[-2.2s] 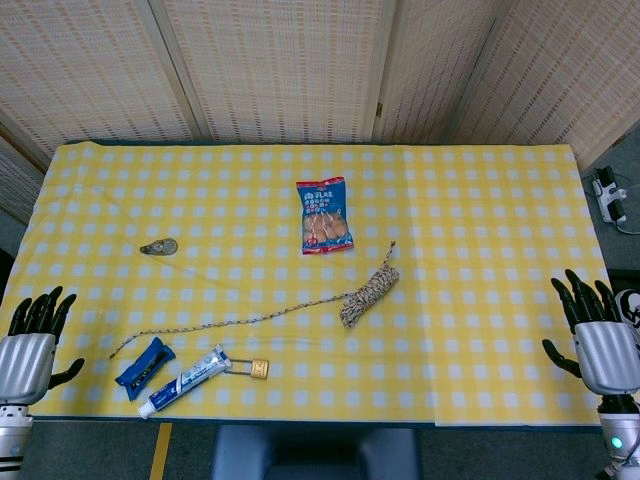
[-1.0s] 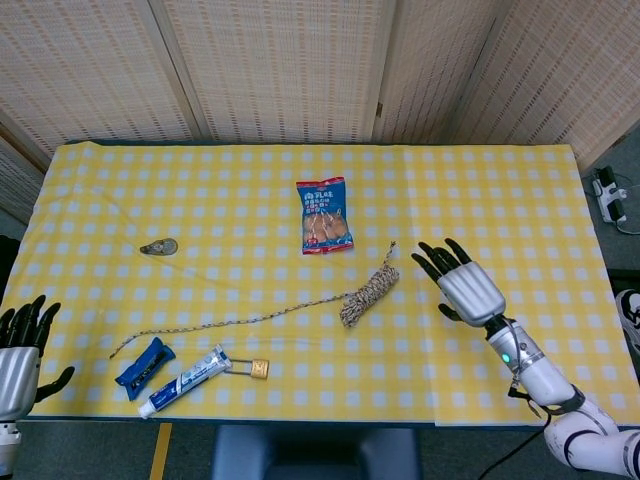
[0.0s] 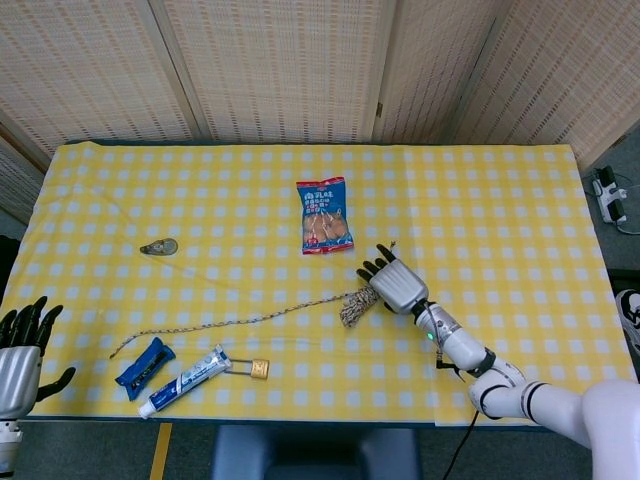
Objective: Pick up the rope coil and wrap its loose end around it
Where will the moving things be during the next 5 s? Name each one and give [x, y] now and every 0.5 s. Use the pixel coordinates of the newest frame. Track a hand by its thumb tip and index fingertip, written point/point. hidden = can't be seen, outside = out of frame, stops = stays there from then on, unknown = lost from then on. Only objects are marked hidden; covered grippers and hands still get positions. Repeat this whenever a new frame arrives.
beige speckled rope coil: [366, 297] [367, 296] [365, 290] [370, 280] [381, 267] [392, 261] [398, 259] stops
left robot hand: [74, 368]/[62, 306] [73, 369]/[60, 307] [84, 357]/[77, 297] [130, 341]/[134, 291] [183, 331]/[194, 296] [192, 332]/[195, 310] [192, 331]/[195, 312] [186, 324]/[188, 312] [185, 321]/[186, 314] stops
right robot hand: [385, 303]/[357, 271] [382, 300]/[361, 276] [378, 293]/[363, 275] [385, 284]/[372, 265] [399, 274]/[388, 253] [410, 267]/[401, 247] [416, 265]/[407, 245] [417, 267]/[408, 247] stops

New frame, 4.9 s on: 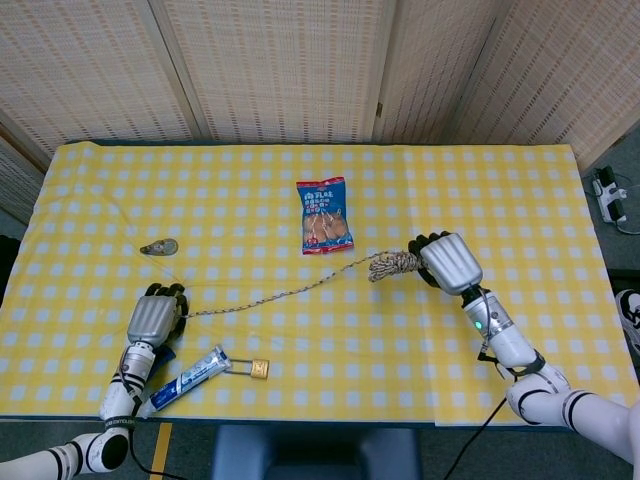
beige speckled rope coil: [400, 263] [400, 261] [379, 280] [320, 322] [278, 325] [273, 289] [272, 277] [275, 265] [298, 235] [326, 222] [332, 244]
left robot hand: [185, 319]/[186, 314] [188, 311]/[189, 306] [182, 286]/[184, 281] [200, 257]/[203, 252] [230, 256]/[233, 250] [232, 283]/[236, 278] [221, 283]/[224, 278] [238, 303]/[243, 298] [224, 319]/[228, 315] [190, 307]/[193, 302] [169, 288]/[171, 283]
right robot hand: [419, 270]/[410, 249] [419, 268]/[410, 249] [398, 285]/[389, 265] [340, 323]/[327, 303] [293, 331]/[283, 310] [282, 301]/[279, 278] [279, 290]/[279, 267] [281, 279]/[282, 256] [303, 253]/[309, 227] [329, 242]/[338, 212] [338, 261]/[342, 230]

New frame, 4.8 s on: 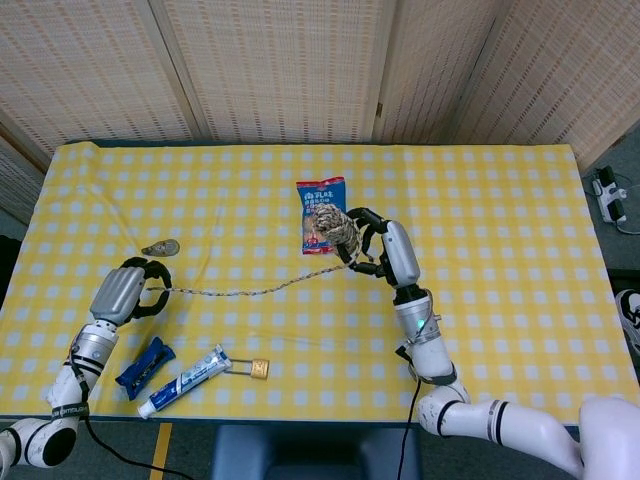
beige speckled rope coil: [336, 229] [323, 273] [301, 308] [283, 317] [277, 298] [297, 256] [330, 241] [338, 246] [315, 274] [293, 307] [275, 322]
left robot hand: [167, 292]/[169, 287] [173, 279]/[176, 274] [214, 264]/[217, 259] [250, 271]/[253, 266] [270, 297]/[275, 293] [247, 311]/[251, 306] [195, 291]/[199, 286] [179, 282]/[182, 277] [203, 277]/[207, 272] [231, 268]/[235, 263] [266, 278]/[270, 273]
right robot hand: [339, 247]/[347, 217] [335, 289]/[332, 256] [316, 323]/[309, 293] [298, 334]/[292, 303] [284, 315]/[283, 286] [300, 280]/[311, 249] [328, 260]/[343, 230] [340, 265]/[351, 231] [326, 290]/[325, 258] [309, 319]/[302, 291] [289, 334]/[283, 307]

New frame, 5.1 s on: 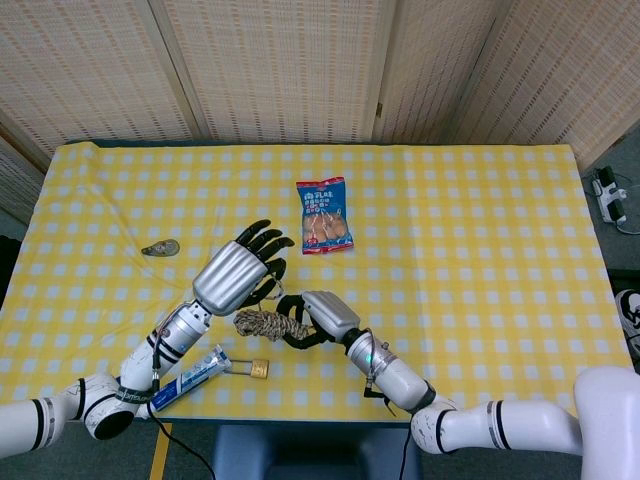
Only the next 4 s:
beige speckled rope coil: [271, 324] [270, 315] [272, 298] [282, 265] [290, 256] [298, 259] [318, 247] [337, 246] [344, 250]
left robot hand: [273, 281]/[278, 276] [280, 297]/[286, 292] [275, 306]/[281, 301] [262, 309]/[268, 304] [247, 301]/[251, 297] [242, 299]/[250, 286] [213, 294]/[222, 273] [148, 293]/[153, 267] [108, 307]/[109, 278]
right robot hand: [285, 336]/[279, 309] [274, 326]/[277, 298] [277, 316]/[275, 283] [285, 284]/[292, 255] [295, 275]/[303, 246] [308, 277]/[312, 247] [334, 266]/[334, 236] [352, 264]/[354, 235] [358, 268]/[360, 238]

